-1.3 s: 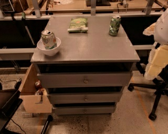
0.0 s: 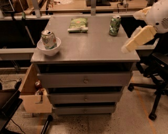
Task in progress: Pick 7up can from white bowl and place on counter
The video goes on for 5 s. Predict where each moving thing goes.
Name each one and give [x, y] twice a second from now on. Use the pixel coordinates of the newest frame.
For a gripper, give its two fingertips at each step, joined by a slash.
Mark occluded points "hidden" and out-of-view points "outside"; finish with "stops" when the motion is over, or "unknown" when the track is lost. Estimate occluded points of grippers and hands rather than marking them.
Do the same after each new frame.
robot gripper with yellow fingers: [124, 50]/[135, 16] [113, 44]/[128, 12] [102, 37]/[121, 8] [89, 34]/[111, 6] [73, 37]/[93, 10] [59, 39]/[78, 14] [51, 41]/[70, 17] [42, 42]/[63, 20] [36, 44]/[56, 23] [35, 42]/[49, 28] [34, 41]/[46, 30]

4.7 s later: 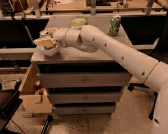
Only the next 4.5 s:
silver and green 7up can: [48, 40] [47, 39] [47, 37] [56, 26] [66, 26] [73, 32] [75, 39] [76, 42] stops
robot gripper with yellow fingers: [35, 42]/[46, 30] [35, 39]/[46, 29] [36, 35]/[46, 26] [45, 22]/[56, 14] [56, 22]/[66, 14] [63, 28]/[73, 20] [66, 35]/[76, 28] [68, 38]/[77, 32] [68, 38]/[77, 32] [68, 39]/[78, 32]

